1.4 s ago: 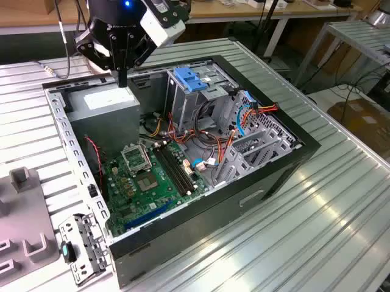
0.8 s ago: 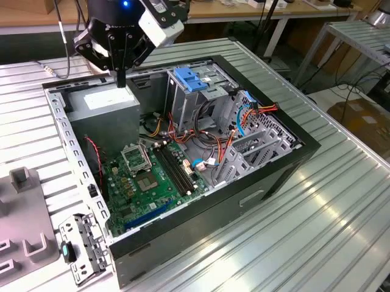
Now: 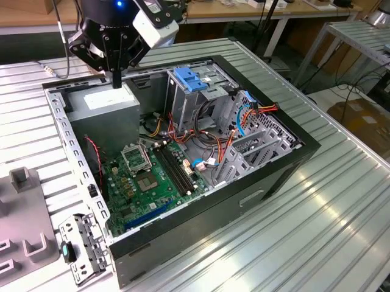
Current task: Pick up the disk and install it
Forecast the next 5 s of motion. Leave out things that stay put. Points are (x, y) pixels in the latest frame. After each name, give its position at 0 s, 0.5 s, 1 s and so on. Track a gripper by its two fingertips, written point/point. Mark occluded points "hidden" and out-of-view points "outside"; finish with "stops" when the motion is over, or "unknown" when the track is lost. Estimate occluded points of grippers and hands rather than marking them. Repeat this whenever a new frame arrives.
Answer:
gripper: (119, 88)/(118, 88) (117, 89)/(117, 89) (115, 89)/(115, 89) (113, 90)/(112, 90) (111, 90)/(110, 90) (109, 90)/(108, 90) (106, 91)/(106, 91) (105, 91)/(104, 91) (102, 92)/(101, 92) (99, 93)/(98, 93) (94, 94)/(93, 94)

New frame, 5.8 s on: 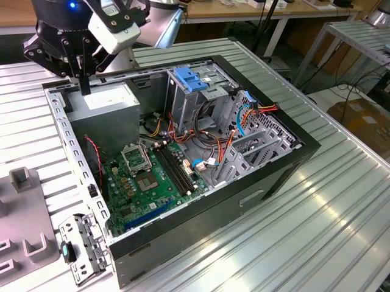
gripper: (88, 95)/(87, 95) (83, 96)/(83, 96) (80, 97)/(80, 97) (75, 98)/(74, 98) (68, 100)/(68, 100) (68, 100)/(67, 100) (66, 100)/(66, 100) (63, 101)/(63, 101) (58, 101)/(58, 101) (54, 102)/(53, 102) (47, 103)/(46, 103)

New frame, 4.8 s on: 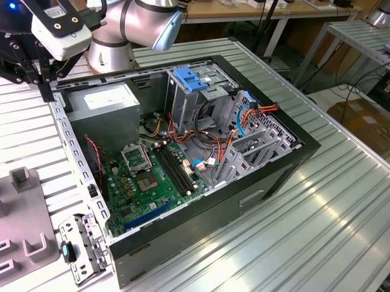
gripper: (50, 103)/(50, 103) (41, 104)/(41, 104) (35, 105)/(34, 105) (29, 106)/(28, 106) (22, 106)/(22, 106) (14, 107)/(14, 107) (6, 108)/(5, 108) outside outside outside outside

